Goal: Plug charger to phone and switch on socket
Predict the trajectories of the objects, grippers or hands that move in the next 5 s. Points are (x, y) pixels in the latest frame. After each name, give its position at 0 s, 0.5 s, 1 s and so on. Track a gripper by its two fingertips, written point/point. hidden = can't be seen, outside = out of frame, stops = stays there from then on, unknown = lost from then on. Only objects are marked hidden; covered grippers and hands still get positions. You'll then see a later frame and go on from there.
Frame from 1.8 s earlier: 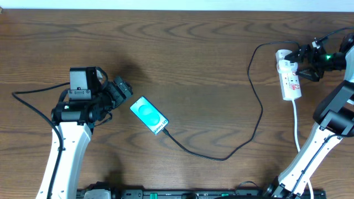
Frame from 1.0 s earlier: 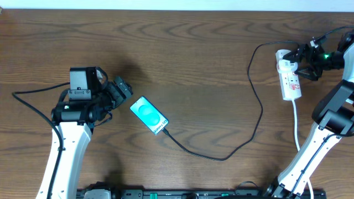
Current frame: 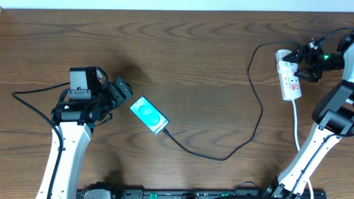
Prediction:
robot's left gripper: (110, 103)/(130, 86) (110, 103)/(130, 86) (110, 103)/(130, 86) (110, 103)/(130, 86) (110, 103)/(130, 86) (110, 103)/(130, 86) (110, 103)/(130, 86) (110, 103)/(130, 86) (110, 103)/(130, 86) (110, 102)/(130, 86) (105, 92)/(126, 75)
robot's right gripper: (283, 60)/(294, 74) (283, 60)/(294, 74) (283, 60)/(294, 74) (283, 60)/(294, 74) (280, 59)/(292, 73) (280, 59)/(292, 73) (282, 58)/(294, 72) (284, 58)/(296, 72) (298, 53)/(309, 69) (309, 46)/(323, 61) (336, 26)/outside

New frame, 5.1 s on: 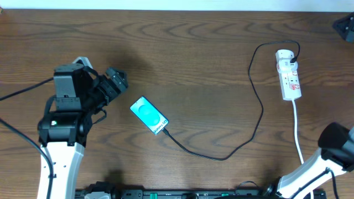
robot's left gripper: (103, 88)/(124, 72) (89, 83)/(110, 62) (85, 81)/(107, 59) (85, 82)/(106, 59) (85, 82)/(106, 59) (85, 82)/(106, 59) (85, 85)/(106, 62) (75, 101)/(100, 82) (76, 105)/(99, 95) (80, 107)/(101, 101) (84, 112)/(105, 105)
robot's right gripper: (335, 24)/outside (308, 22)/(344, 29) (274, 25)/(313, 26) (277, 25)/(316, 26) stops

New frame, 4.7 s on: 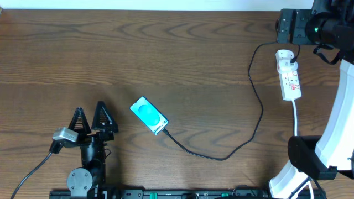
robot's left gripper: (80, 109)/(100, 104) (89, 117)/(109, 108) stops
robot's right gripper: (278, 25)/(317, 26) (278, 25)/(317, 26) (278, 25)/(317, 26) (278, 25)/(317, 26) (278, 25)/(317, 26) (278, 5)/(318, 6) outside (259, 20)/(296, 17) (266, 37)/(304, 34) (271, 69)/(309, 67) (265, 98)/(300, 97)

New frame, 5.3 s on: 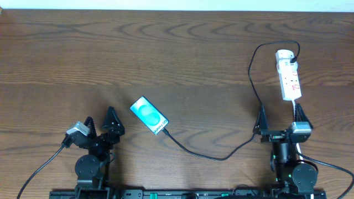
robot's left gripper: (90, 119)/(111, 110) (90, 119)/(111, 110) (90, 119)/(111, 110) (90, 119)/(111, 110) (88, 118)/(116, 112) (88, 118)/(117, 113) (86, 114)/(115, 110) stops
robot's right gripper: (261, 106)/(294, 105) (254, 113)/(284, 112) (255, 113)/(285, 112) (255, 113)/(284, 112) (255, 113)/(285, 112) (255, 113)/(284, 112) (255, 113)/(284, 112) (255, 113)/(285, 112) (255, 113)/(285, 112) (255, 113)/(285, 112) (264, 112)/(295, 114)

